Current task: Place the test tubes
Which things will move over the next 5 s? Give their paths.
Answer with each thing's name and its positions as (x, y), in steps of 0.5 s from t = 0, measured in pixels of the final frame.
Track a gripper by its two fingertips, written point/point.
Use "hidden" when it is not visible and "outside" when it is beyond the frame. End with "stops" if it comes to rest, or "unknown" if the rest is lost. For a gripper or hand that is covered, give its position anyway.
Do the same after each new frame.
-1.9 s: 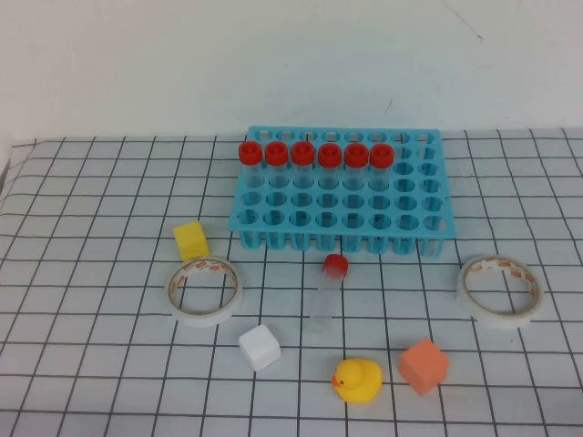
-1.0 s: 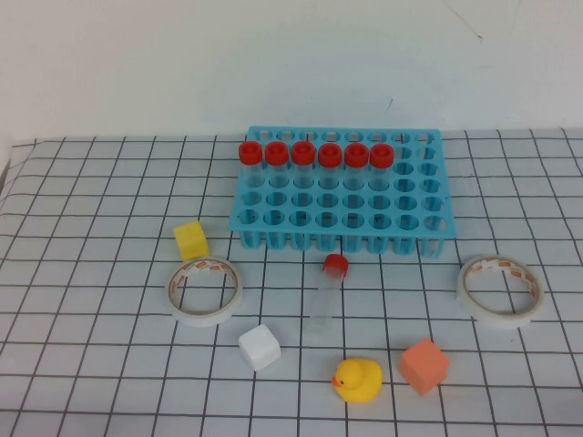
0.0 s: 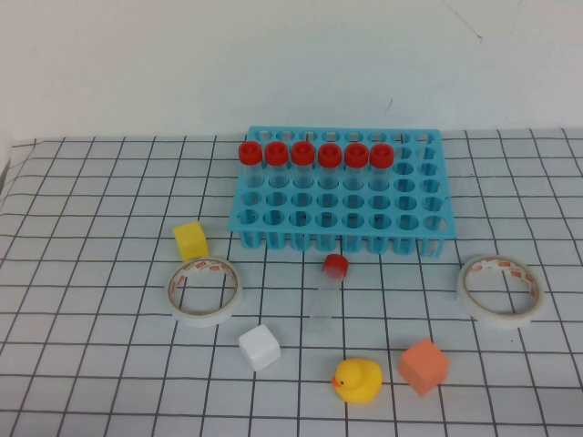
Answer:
clear test tube with red cap: (327, 293) (327, 293) (327, 293) (327, 293) (327, 293) (327, 293) (327, 293) (327, 293) (327, 293) (334, 298) (347, 223)
right gripper: outside outside outside outside outside (524, 286)/(537, 253) (369, 298)/(357, 271) (311, 306)/(343, 292) (312, 323)/(354, 314) (319, 327)/(348, 320) (328, 254)/(356, 246)

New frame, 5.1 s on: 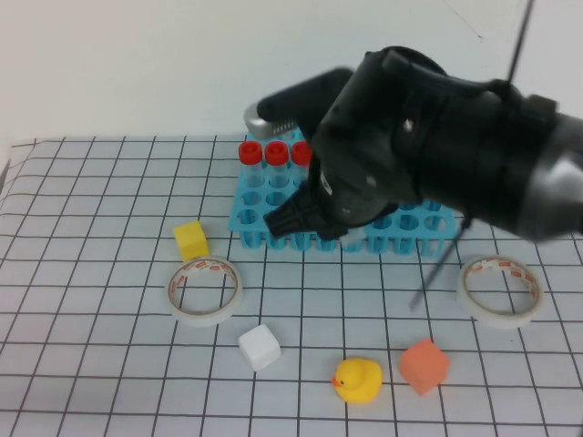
clear test tube with red cap: (350, 204) (315, 238) (281, 273) (298, 270) (194, 333) (147, 356) (124, 361) (101, 367) (101, 368) (98, 369) (82, 364)
left gripper: outside outside outside (0, 339)/(7, 348) (37, 328)/(67, 343) (55, 325)/(104, 346) (66, 319)/(114, 336) (77, 313)/(124, 327) (87, 315)/(123, 328) (78, 309)/(116, 324) (54, 299)/(97, 314)
right gripper: (330, 236)/(359, 228) (302, 277)/(335, 264) (274, 319)/(311, 300) (288, 312)/(327, 293) (187, 379)/(225, 357) (148, 404)/(186, 379) (131, 406)/(169, 378) (115, 409)/(151, 376) (115, 409)/(151, 376) (122, 421)/(176, 376) (298, 414)/(340, 376)

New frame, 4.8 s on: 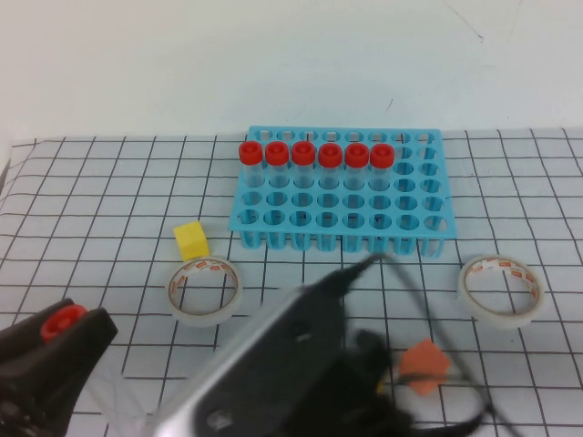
clear test tube with red cap: (96, 371) (61, 353) (55, 351) (52, 350) (55, 351) (61, 353) (36, 372) (13, 361) (71, 304) (173, 234) (281, 194)
left gripper: (67, 305)/(108, 320) (34, 290)/(79, 306) (33, 288)/(80, 308) (33, 287)/(81, 310) (36, 288)/(83, 309) (37, 289)/(83, 307) (16, 318)/(57, 328) (1, 294)/(19, 304) (60, 230)/(75, 246) (161, 170)/(194, 194) (266, 139)/(299, 159)
right gripper: (148, 422)/(208, 371) (521, 401)/(537, 382) outside outside outside outside outside outside outside outside outside

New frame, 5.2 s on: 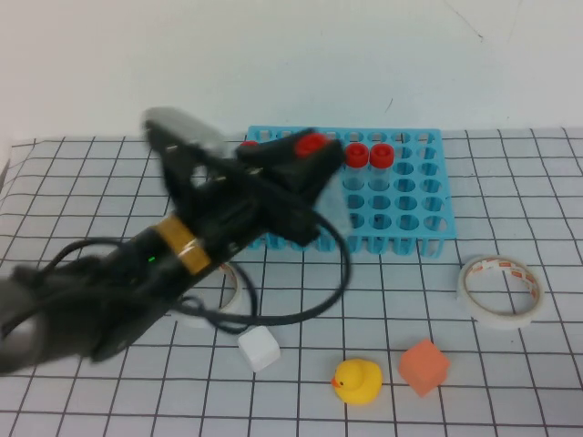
clear test tube with red cap: (325, 183) (381, 145) (419, 144) (414, 149) (410, 149) (412, 154) (410, 158) (408, 165) stops
left gripper: (309, 133)/(339, 148) (375, 98)/(400, 115) (420, 101)/(443, 119) (416, 107)/(439, 124) (412, 108)/(435, 124) (416, 116)/(438, 133) (411, 96)/(436, 114) (402, 42)/(434, 63) outside outside outside

